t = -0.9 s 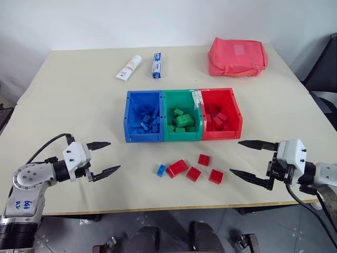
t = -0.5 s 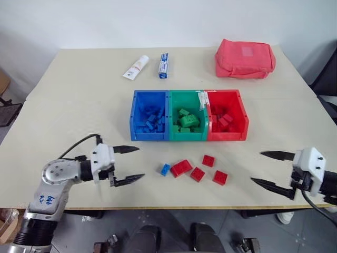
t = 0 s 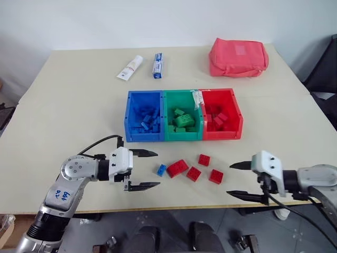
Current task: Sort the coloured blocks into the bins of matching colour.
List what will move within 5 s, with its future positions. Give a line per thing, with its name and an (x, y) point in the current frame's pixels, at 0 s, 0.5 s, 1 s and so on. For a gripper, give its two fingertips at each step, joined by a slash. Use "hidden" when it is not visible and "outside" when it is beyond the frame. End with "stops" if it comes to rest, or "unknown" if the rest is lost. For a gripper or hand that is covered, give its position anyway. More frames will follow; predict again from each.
small red block: (216, 177) (216, 174) (224, 141) (232, 107) (213, 109) (216, 110) (213, 109) (215, 109) (212, 109) (216, 110) (215, 110)
small red block: (204, 160) (205, 160) (206, 161) (208, 162) (201, 159) (204, 160) (217, 111) (213, 107) (210, 107) (214, 108) (214, 108)
left gripper: (158, 155)/(161, 183) (160, 155)/(163, 184) (151, 142)/(158, 170) (142, 130)/(153, 155) (146, 142)/(153, 168) (146, 145)/(152, 171) (143, 128)/(155, 152) (144, 125)/(157, 149) (146, 147)/(151, 172) (146, 153)/(150, 180) (150, 154)/(153, 182)
right gripper: (229, 167)/(226, 192) (213, 168)/(209, 179) (222, 140)/(213, 155) (231, 111)/(217, 132) (236, 153)/(230, 176) (205, 152)/(201, 166) (222, 107)/(214, 115) (235, 90)/(216, 103) (247, 143)/(240, 167) (192, 155)/(187, 180) (193, 165)/(188, 177)

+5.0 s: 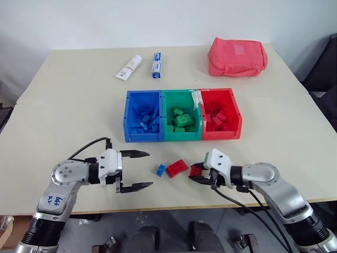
small red block: (196, 172) (219, 109) (217, 105) (217, 108) (219, 108) (222, 109) hidden hidden (217, 108) stops
large red block: (177, 169) (176, 170) (175, 169) (177, 169) (178, 167) (190, 155) (213, 131) (223, 122) (223, 124) stops
left gripper: (150, 154)/(153, 182) (153, 136)/(161, 162) (141, 138)/(149, 163) (145, 146)/(150, 172) (168, 155)/(174, 174) (188, 147)/(196, 162) (216, 119)/(222, 128) (214, 99)/(222, 115) (157, 117)/(166, 142) (120, 149)/(128, 172) (161, 159)/(174, 178)
right gripper: (193, 165)/(188, 177) (220, 103)/(210, 111) (227, 113)/(215, 132) (227, 142)/(222, 167) (226, 159)/(223, 189) (237, 158)/(228, 186) (265, 145)/(244, 164) (264, 139)/(241, 157) (238, 139)/(223, 162) (219, 143)/(212, 171) (216, 158)/(213, 187)

